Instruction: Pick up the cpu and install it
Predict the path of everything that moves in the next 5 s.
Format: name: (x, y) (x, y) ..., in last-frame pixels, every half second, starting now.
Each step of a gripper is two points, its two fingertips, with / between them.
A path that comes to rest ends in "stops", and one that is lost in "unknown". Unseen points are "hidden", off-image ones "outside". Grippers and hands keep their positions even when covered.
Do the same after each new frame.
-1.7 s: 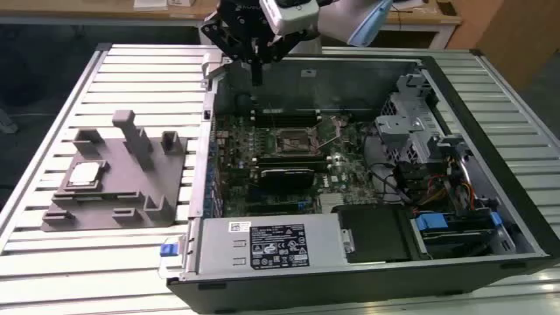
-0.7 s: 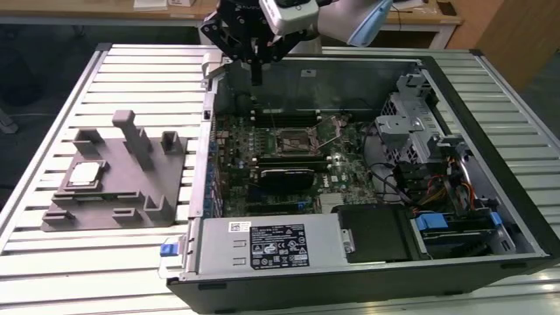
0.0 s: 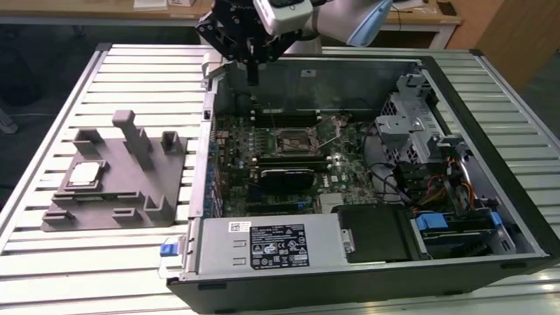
gripper: (256, 92)/(256, 92) (253, 92)/(252, 92) (248, 92)/(248, 92) (244, 93)/(244, 93) (240, 93)/(240, 93) (234, 93)/(234, 93) (229, 93)/(228, 93) (223, 94)/(223, 94) (217, 94)/(217, 94) (212, 94)/(212, 94) (206, 94)/(206, 94)

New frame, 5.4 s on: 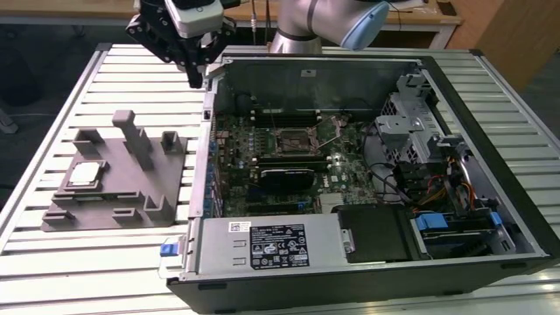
gripper: (202, 95)/(202, 95) (197, 95)/(197, 95) (193, 96)/(192, 96) (188, 96)/(188, 96) (184, 97)/(184, 97) (180, 98)/(180, 98) (176, 100)/(176, 100) (171, 101)/(171, 101) (167, 102)/(166, 102) (162, 103)/(162, 103) (158, 103)/(157, 103)

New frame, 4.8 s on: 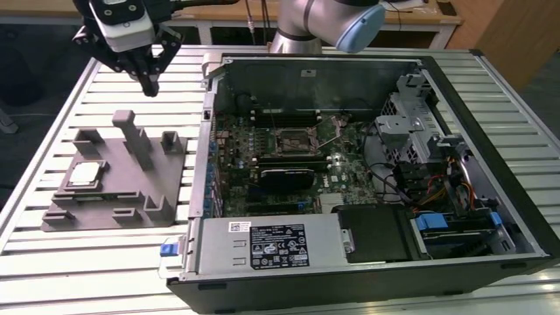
gripper: (160, 103)/(159, 103) (155, 104)/(155, 104) (151, 105)/(150, 104) (146, 105)/(146, 105) (142, 106)/(142, 106) (138, 107)/(137, 107) (134, 108)/(133, 108) (130, 110)/(130, 110) (125, 111)/(125, 111) (121, 113)/(121, 113) (116, 114)/(116, 114)

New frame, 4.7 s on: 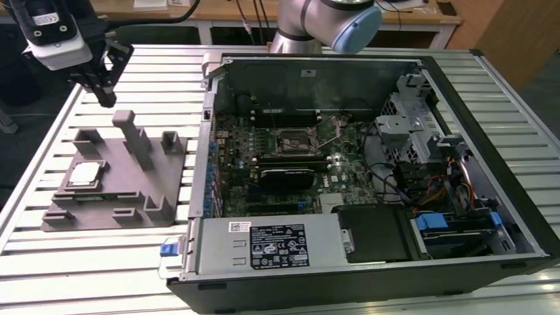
gripper: (119, 114)/(119, 114) (114, 115)/(114, 115) (108, 116)/(108, 116) (104, 118)/(104, 118) (101, 120)/(100, 120) (98, 121)/(97, 121) (96, 123)/(95, 123) (95, 126)/(94, 126) (94, 129)/(94, 129) (93, 132)/(93, 132) (93, 135)/(92, 135)

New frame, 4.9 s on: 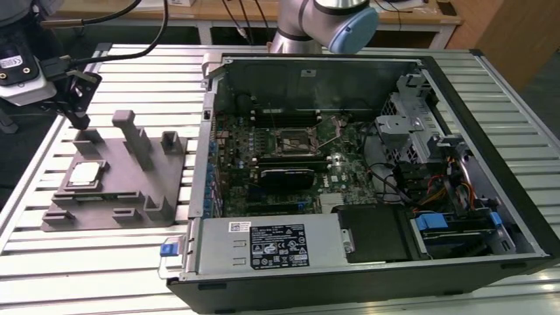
gripper: (93, 134)/(92, 134) (93, 135)/(92, 135) (92, 135)/(92, 135) (91, 136)/(91, 136) (91, 137)/(90, 137) (90, 138)/(89, 138) (89, 139)/(88, 139) (89, 140)/(89, 140) (89, 142)/(89, 142) stops

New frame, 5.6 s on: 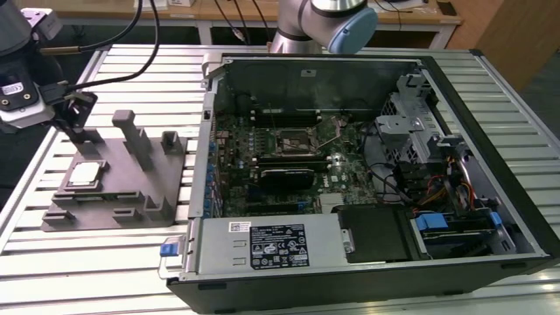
gripper: (90, 148)/(89, 148) (90, 149)/(90, 149) (90, 151)/(90, 151) (90, 153)/(89, 153) (89, 154)/(89, 154) (89, 156)/(89, 156) (89, 157)/(88, 157) (89, 158)/(88, 158) stops

